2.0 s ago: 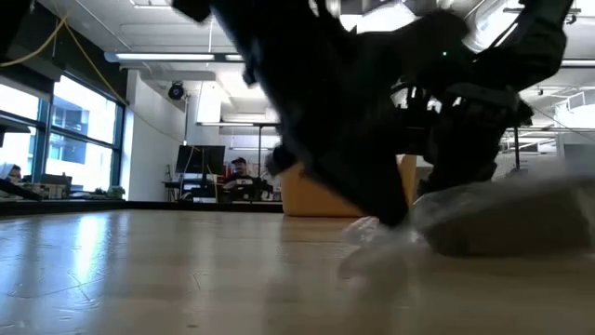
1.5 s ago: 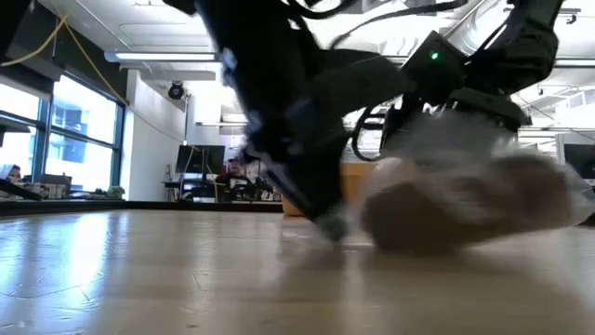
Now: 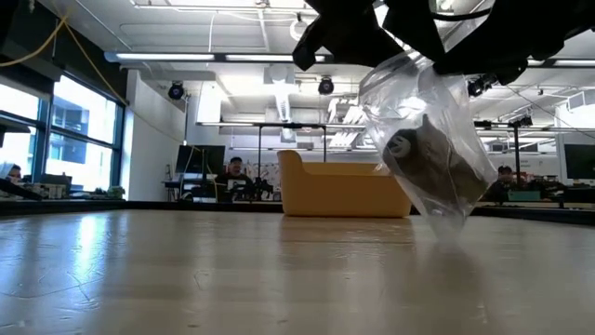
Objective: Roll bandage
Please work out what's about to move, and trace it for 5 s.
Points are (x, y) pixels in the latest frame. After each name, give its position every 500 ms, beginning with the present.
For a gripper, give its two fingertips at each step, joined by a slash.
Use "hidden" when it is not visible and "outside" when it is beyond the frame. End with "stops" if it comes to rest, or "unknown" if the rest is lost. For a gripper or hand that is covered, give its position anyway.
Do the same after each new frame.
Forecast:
clear zip bag: (427, 140) (430, 149) (425, 142) (437, 141) (442, 137) (437, 141) (434, 144) (435, 147) (433, 146) (415, 133) (406, 137)
rolled brown bandage: (434, 164) (438, 177) (424, 178) (439, 178) (445, 175) (439, 177) (437, 180) (440, 183) (434, 182) (400, 174) (393, 178)
robot's left gripper: (416, 68)/(441, 56) (404, 85)/(404, 85) (410, 64)/(410, 64) (409, 64)/(409, 64) (408, 65)/(408, 65) (408, 65)/(408, 65) (408, 66)/(408, 66) (404, 71)/(404, 71) (395, 66)/(397, 64) outside (452, 17)/(468, 7)
robot's right gripper: (436, 69)/(436, 69) (463, 78)/(459, 82) (492, 41)/(470, 53) (487, 20)/(485, 22) (491, 0)/(484, 6) (486, 4)/(471, 15) (471, 25)/(466, 29) (496, 16)/(468, 33) (465, 39)/(464, 39) (462, 14)/(462, 14) (464, 10)/(464, 10)

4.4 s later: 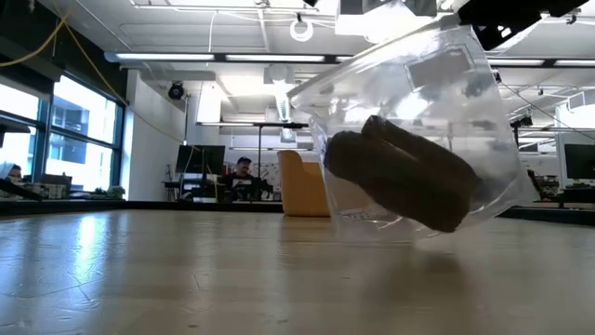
clear zip bag: (416, 132) (408, 136) (399, 141) (390, 140) (390, 137) (402, 149) (406, 126) (423, 118) (464, 126) (486, 133) (492, 117)
rolled brown bandage: (402, 173) (395, 177) (388, 181) (382, 182) (384, 181) (402, 194) (409, 170) (430, 162) (491, 163) (529, 166) (537, 158)
robot's left gripper: outside (449, 18)/(471, 6) (453, 23)/(455, 22) (439, 33)/(443, 31) (443, 27)/(447, 24) (427, 42)/(431, 40) (429, 20)/(433, 18) outside (427, 4)/(431, 1) (397, 37)/(400, 35) (421, 15)/(424, 13)
robot's right gripper: (462, 17)/(462, 17) (464, 11)/(464, 11) (466, 9)/(466, 9) (483, 15)/(479, 17) (455, 38)/(444, 42) (453, 26)/(453, 26) (462, 16)/(454, 19) (439, 18)/(436, 20) outside outside outside

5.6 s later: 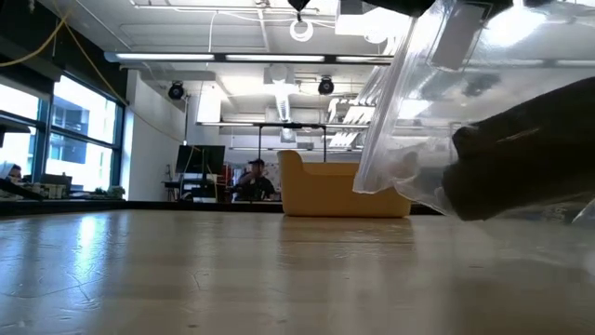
clear zip bag: (488, 112) (479, 140) (479, 133) (475, 124) (479, 90) (470, 81) (410, 100) (361, 133) (398, 131) (459, 113) (475, 45)
rolled brown bandage: (535, 151) (519, 180) (522, 175) (516, 163) (509, 116) (496, 105) (417, 139) (367, 186) (414, 176) (482, 153) (494, 76)
robot's left gripper: (425, 8)/(428, 6) (413, 32)/(415, 29) (415, 26)/(419, 24) (420, 24)/(424, 19) (418, 12)/outside outside (341, 45)/(341, 44) (344, 53)/(344, 53) (357, 49)/(359, 46) outside outside
robot's right gripper: outside outside outside (430, 14)/(428, 15) outside outside outside/(479, 17) (441, 9)/(420, 29) (423, 7)/(422, 7) outside outside

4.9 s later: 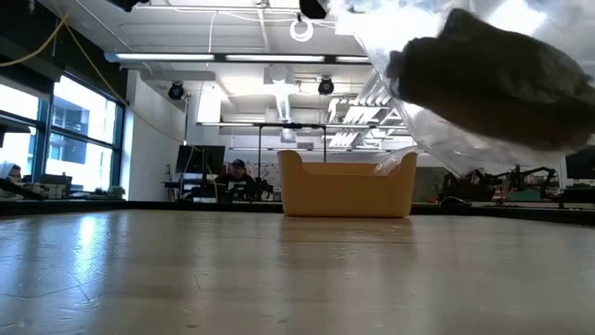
clear zip bag: (474, 51) (479, 20) (456, 41) (422, 68) (426, 72) (439, 65) (435, 71) (428, 74) (430, 74) (430, 79) (429, 84)
rolled brown bandage: (493, 82) (497, 51) (460, 74) (400, 103) (401, 108) (417, 100) (413, 107) (405, 112) (408, 111) (406, 115) (404, 120)

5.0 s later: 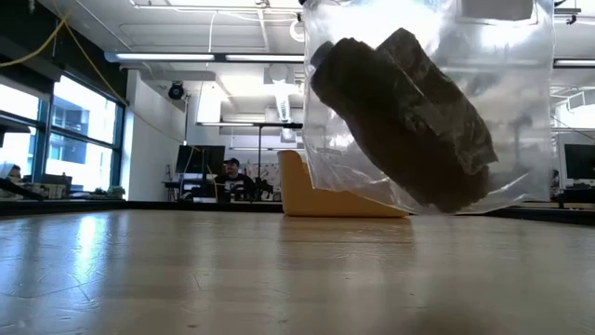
clear zip bag: (429, 84) (430, 81) (430, 82) (453, 105) (442, 100) (437, 102) (439, 104) (455, 116) (474, 105) (476, 97) (461, 96)
rolled brown bandage: (404, 120) (404, 117) (406, 117) (460, 146) (450, 139) (447, 139) (446, 145) (467, 156) (487, 146) (489, 136) (471, 133)
robot's left gripper: outside outside outside outside (446, 2)/outside outside outside (447, 0)/outside (396, 32)/(403, 28) (379, 21)/outside (401, 57)/(432, 44)

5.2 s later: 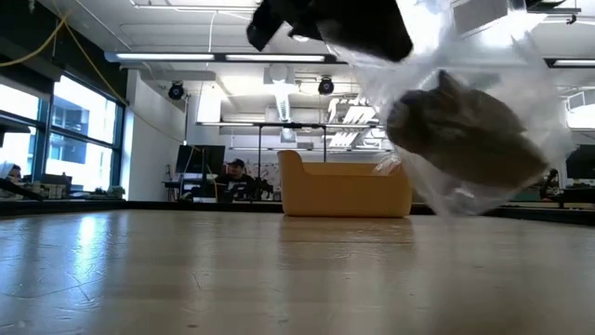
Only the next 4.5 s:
clear zip bag: (456, 95) (375, 71) (343, 137) (362, 169) (370, 174) (374, 175) (379, 175) stops
rolled brown bandage: (464, 132) (370, 92) (341, 150) (361, 175) (368, 181) (370, 186) (372, 190) stops
robot's left gripper: (407, 52)/(410, 51) (355, 44)/(355, 44) (327, 119)/(327, 119) (356, 142)/(358, 142) (380, 160)/(396, 148) (380, 83)/(398, 66) (298, 53)/(310, 44) (246, 61)/(248, 49) (194, 26)/(193, 21) (158, 30)/(158, 30)
robot's right gripper: outside outside/(529, 9) (585, 5)/(559, 24) (593, 15)/(567, 33) outside/(568, 29) (590, 13)/(567, 28) outside (554, 17)/(554, 17) (522, 19)/(522, 19) (517, 29)/(517, 29)

